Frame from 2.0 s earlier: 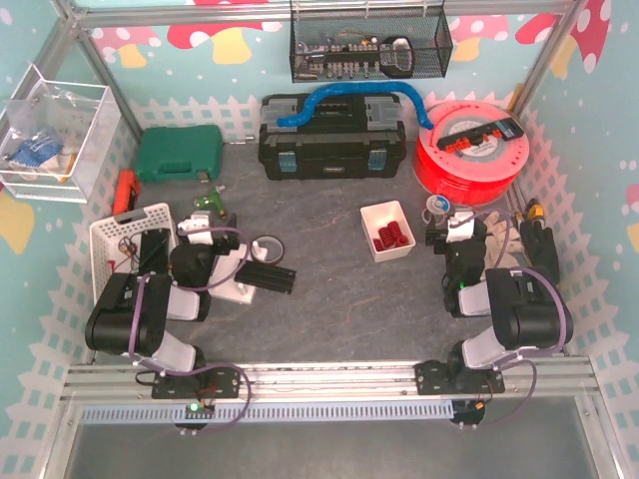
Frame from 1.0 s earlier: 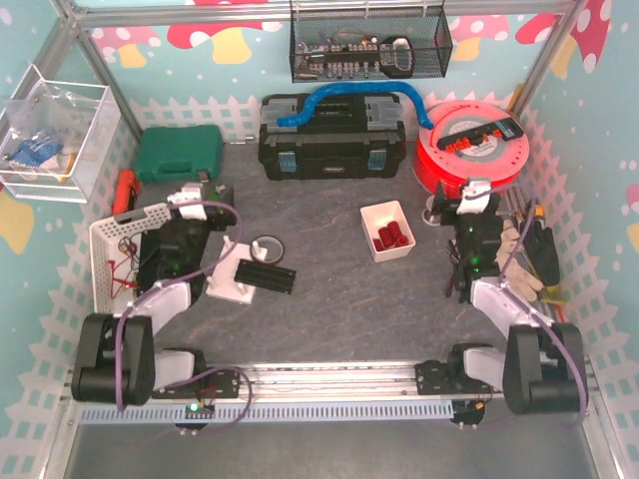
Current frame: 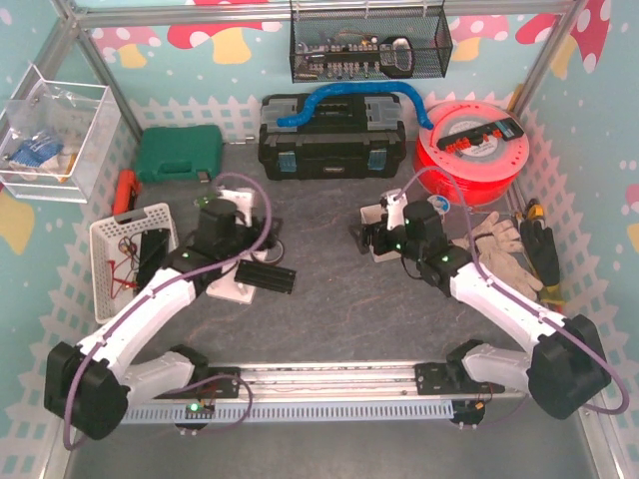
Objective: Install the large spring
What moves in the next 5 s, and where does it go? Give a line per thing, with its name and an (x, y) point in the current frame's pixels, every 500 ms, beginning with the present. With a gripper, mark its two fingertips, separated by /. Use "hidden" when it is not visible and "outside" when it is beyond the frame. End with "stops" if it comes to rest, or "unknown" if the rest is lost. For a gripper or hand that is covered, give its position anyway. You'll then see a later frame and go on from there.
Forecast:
black aluminium extrusion: (266, 276) (266, 276) (266, 276) (266, 276) (266, 276) (265, 274) (266, 262) (271, 237) (268, 199) stops
robot's left gripper: (257, 220)/(281, 222) (301, 240)/(308, 276) (295, 261)/(294, 296) (286, 264)/(285, 297) (286, 267)/(284, 296) (285, 270)/(284, 291) (288, 252)/(289, 274) (293, 219)/(297, 242) (281, 176)/(289, 197) (277, 182)/(285, 199) (277, 182)/(289, 207)
robot's right gripper: (351, 227)/(382, 217) (373, 230)/(408, 224) (377, 229)/(413, 223) (378, 228)/(414, 222) (378, 229)/(414, 223) (378, 228)/(414, 223) (379, 228)/(415, 223) (380, 229)/(416, 224) (357, 241)/(389, 227) (332, 258)/(359, 234) (335, 253)/(364, 231)

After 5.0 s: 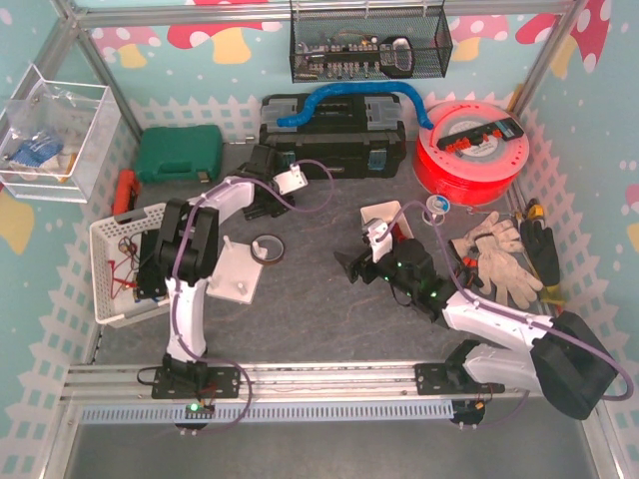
brown tape roll: (267, 249) (267, 249) (267, 249) (267, 249) hidden hidden hidden hidden hidden hidden (241, 194)
robot's left gripper: (277, 182)/(289, 207) (266, 148)/(294, 171) (274, 204)/(295, 213) (280, 244)/(289, 248) (279, 253)/(286, 257) (277, 257)/(282, 259) (281, 249)/(284, 250) (285, 206)/(288, 208) (255, 183)/(258, 184) (249, 191)/(260, 193) (237, 175)/(270, 177)
robot's right gripper: (335, 253)/(364, 231) (339, 248)/(370, 227) (344, 243)/(376, 224) (345, 244)/(377, 226) (346, 243)/(378, 225) (346, 243)/(379, 225) (347, 242)/(380, 224) (348, 243)/(381, 226) (348, 243)/(381, 226) (348, 243)/(381, 226) (352, 238)/(387, 226)

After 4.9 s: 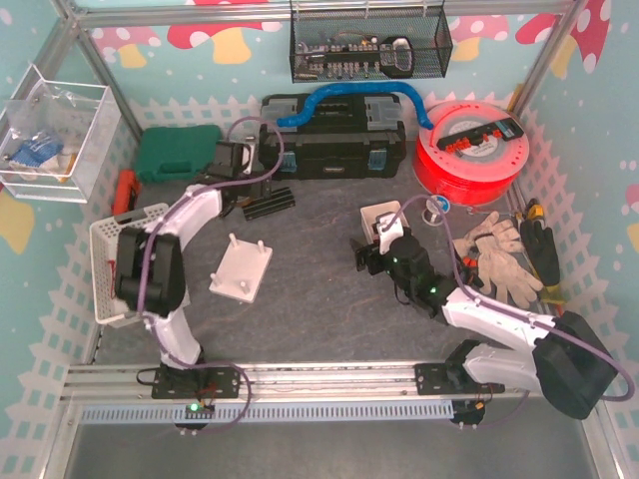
large red spring: hidden hidden (386, 237) (386, 237) (386, 237) (385, 236) hidden hidden (340, 246) (337, 248) (335, 249)
robot's left gripper: (237, 178)/(270, 181) (268, 189)/(301, 195) (275, 222)/(307, 230) (267, 215)/(300, 223) (266, 214)/(299, 223) (266, 214)/(299, 223) (260, 214)/(294, 219) (281, 221)/(304, 226) (312, 235)/(326, 241) (334, 242)/(342, 245) (334, 246)/(345, 250)
robot's right gripper: (352, 240)/(386, 227) (387, 224)/(410, 220) (380, 225)/(395, 222) (379, 231)/(391, 229) (376, 233)/(388, 230) (376, 231)/(386, 229) (381, 207)/(391, 204) (348, 231)/(356, 223) (336, 247)/(342, 237) (330, 252)/(336, 241) (332, 252)/(338, 241)

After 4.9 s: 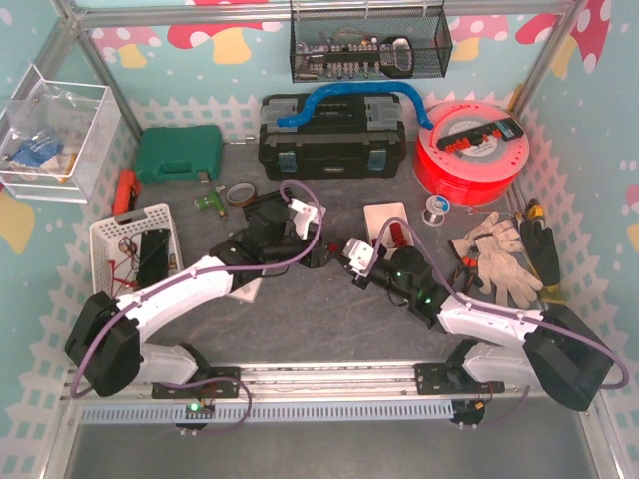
large red spring: (335, 249) (335, 249) (331, 249) hidden hidden hidden hidden hidden hidden (232, 235) (232, 237)
robot's left gripper: (334, 244)/(345, 248) (337, 247)/(344, 250) (328, 246)/(336, 248) (269, 226)/(279, 226) (218, 219)/(230, 217) (218, 222)/(230, 221) (222, 225)/(233, 224) (222, 225)/(233, 224) (223, 225)/(234, 224) (223, 229)/(234, 228) (223, 233)/(234, 232)
robot's right gripper: (332, 252)/(338, 241) (332, 252)/(339, 241) (327, 259)/(343, 234) (338, 250)/(368, 223) (351, 247)/(386, 227) (354, 243)/(390, 225) (355, 243)/(391, 225) (355, 243)/(390, 225) (352, 248)/(387, 229) stops

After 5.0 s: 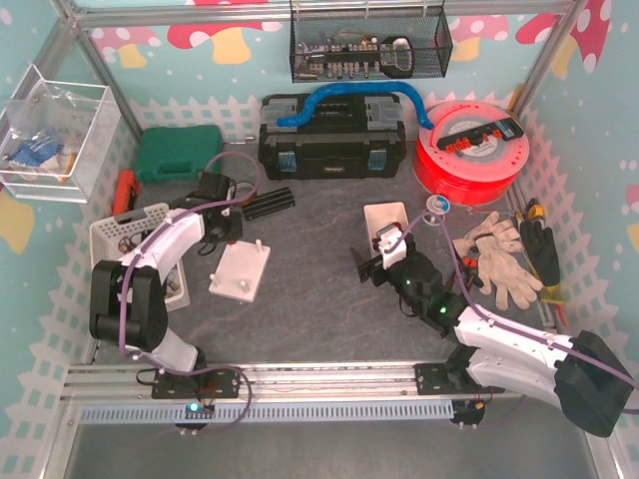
large red spring: (397, 234) hidden hidden hidden (397, 234) (396, 234) (395, 230) (372, 233) (351, 243) (345, 254) (341, 255)
robot's left gripper: (224, 233)/(234, 232) (220, 227)/(243, 224) (235, 205)/(269, 201) (282, 218)/(313, 225) (279, 218)/(311, 227) (279, 217)/(311, 227) (277, 217)/(309, 226) (271, 216)/(305, 223) (292, 234)/(311, 240) (325, 246)/(337, 254) (338, 249)/(349, 255)
robot's right gripper: (352, 248)/(386, 229) (361, 239)/(398, 225) (386, 214)/(415, 212) (390, 220)/(403, 219) (385, 226)/(397, 224) (382, 227)/(395, 225) (385, 221)/(394, 219) (372, 208)/(382, 203) (342, 248)/(349, 238) (334, 255)/(340, 244) (334, 256)/(339, 245)

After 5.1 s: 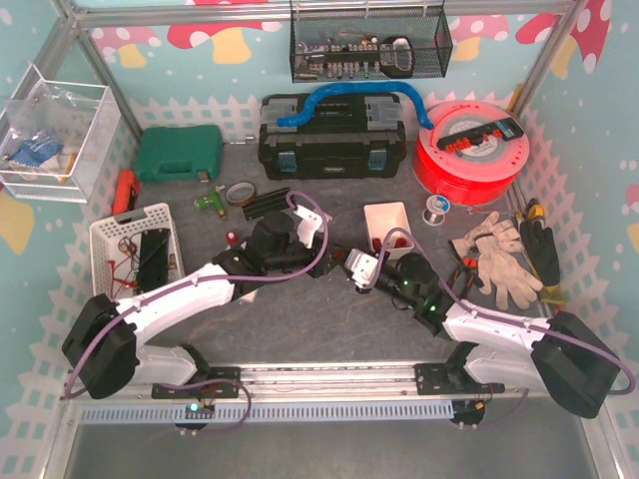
large red spring: (339, 254) (336, 255) (330, 255) (262, 235) hidden (212, 270) (214, 273) (215, 274) (217, 280) stops
robot's left gripper: (339, 249)/(349, 255) (339, 251)/(347, 256) (320, 248)/(329, 251) (249, 230)/(260, 229) (203, 246)/(214, 241) (200, 265)/(211, 260) (203, 269)/(213, 264) (204, 270)/(215, 265) (206, 271)/(221, 264) (207, 236)/(241, 223) (256, 198)/(286, 196)
robot's right gripper: (334, 256)/(340, 245) (333, 258)/(340, 246) (334, 262)/(360, 229) (342, 249)/(374, 223) (348, 246)/(382, 223) (351, 243)/(386, 222) (353, 244)/(389, 222) (354, 243)/(390, 222) (354, 243)/(390, 221) (362, 226)/(399, 215) (383, 228)/(402, 227)

